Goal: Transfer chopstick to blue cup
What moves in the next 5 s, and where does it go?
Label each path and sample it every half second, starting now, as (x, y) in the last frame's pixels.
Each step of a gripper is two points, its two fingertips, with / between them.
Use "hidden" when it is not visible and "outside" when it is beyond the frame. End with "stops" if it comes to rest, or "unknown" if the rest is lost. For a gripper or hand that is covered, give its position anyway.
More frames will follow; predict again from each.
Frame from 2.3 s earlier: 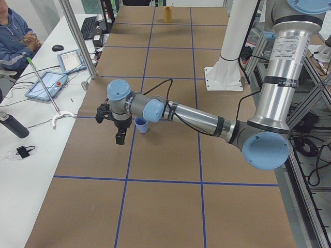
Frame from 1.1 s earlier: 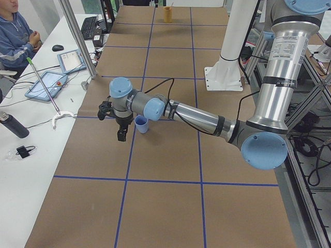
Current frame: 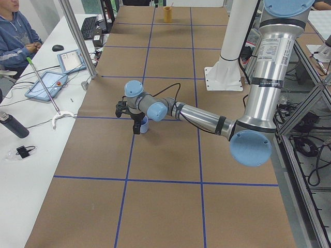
blue cup: (142, 125) (142, 125) (142, 125) (142, 125) (142, 120) (140, 100) (141, 84) (147, 74) (151, 70) (152, 71) (154, 72)
robot's left gripper: (138, 133)/(141, 120) (139, 132)/(142, 120) (136, 133)/(139, 120) (138, 133)/(141, 121) (140, 130)/(141, 125) (137, 113)/(137, 113) (141, 84)/(141, 84) (149, 72)/(149, 72) (153, 72)/(153, 72) (153, 71)/(153, 71) (154, 73)/(152, 67)
robot's right gripper: (157, 8)/(156, 4) (157, 8)/(156, 4) (157, 8)/(156, 4) (157, 8)/(156, 4) (156, 8)/(156, 5) (156, 9)/(156, 6) (157, 3)/outside outside outside outside outside

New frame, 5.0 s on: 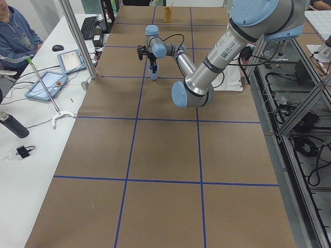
robot's left gripper: (154, 73)/(152, 67) (151, 68)/(149, 59) (150, 68)/(147, 59) (150, 69)/(147, 59) (150, 70)/(147, 61) (150, 71)/(147, 61) (150, 71)/(147, 62) (150, 72)/(147, 63) (150, 73)/(147, 63) (150, 73)/(148, 64) (149, 76)/(147, 67)
robot's right gripper: outside outside outside outside (172, 2)/outside (172, 4)/(175, 1) (173, 5)/(175, 3) (174, 4)/(174, 4) (174, 3)/(175, 2) (179, 0)/(179, 0) outside

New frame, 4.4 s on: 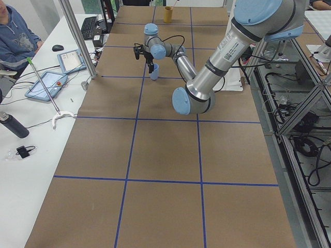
pink chopstick: (173, 7) hidden hidden (161, 2) (157, 10) (152, 24) (153, 38) (153, 50) (154, 55) (155, 59) (157, 63)
robot's left gripper: (150, 73)/(148, 64) (149, 76)/(147, 67) (149, 77)/(147, 67) (148, 75)/(145, 65) (144, 79)/(143, 68) (141, 87)/(140, 76) (141, 96)/(141, 85) (141, 100)/(141, 89) stops
robot's right gripper: (178, 1)/(178, 0) outside outside outside outside (155, 13)/(156, 13) (155, 28)/(155, 28) (156, 39)/(157, 39) (156, 44)/(157, 44) (154, 47)/(157, 46) (149, 35)/(156, 33)

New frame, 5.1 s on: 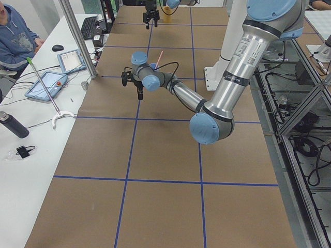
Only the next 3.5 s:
robot's left gripper: (140, 100)/(140, 88) (140, 99)/(140, 88) (137, 99)/(138, 87) (132, 118)/(137, 105) (126, 143)/(134, 129) (126, 152)/(135, 137) (125, 156)/(132, 140) (123, 152)/(132, 137)
robot's right gripper: (148, 29)/(156, 27) (151, 15)/(156, 12) (157, 8)/(157, 4) stops

